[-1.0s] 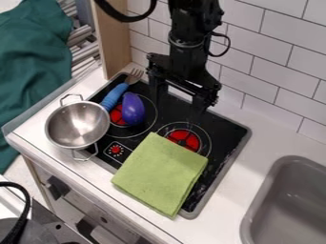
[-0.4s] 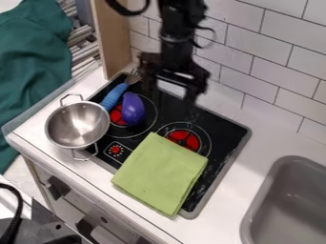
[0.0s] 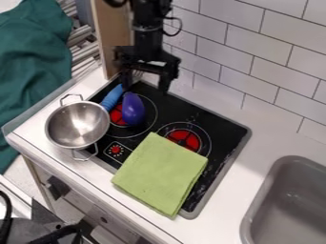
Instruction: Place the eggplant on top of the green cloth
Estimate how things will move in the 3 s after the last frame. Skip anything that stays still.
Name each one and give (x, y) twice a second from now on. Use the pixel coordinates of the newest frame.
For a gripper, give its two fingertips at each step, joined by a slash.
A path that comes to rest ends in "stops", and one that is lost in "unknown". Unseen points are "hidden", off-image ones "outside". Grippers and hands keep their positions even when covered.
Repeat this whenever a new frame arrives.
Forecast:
purple eggplant: (133, 109) (133, 109) (137, 100) (143, 90) (146, 92) (148, 113) (150, 133)
black robot gripper: (125, 89)/(162, 95) (117, 105)/(152, 113) (120, 103)/(154, 111) (125, 95)/(158, 104) (129, 99)/(161, 108) (130, 119)/(163, 130) (130, 139)/(165, 151)

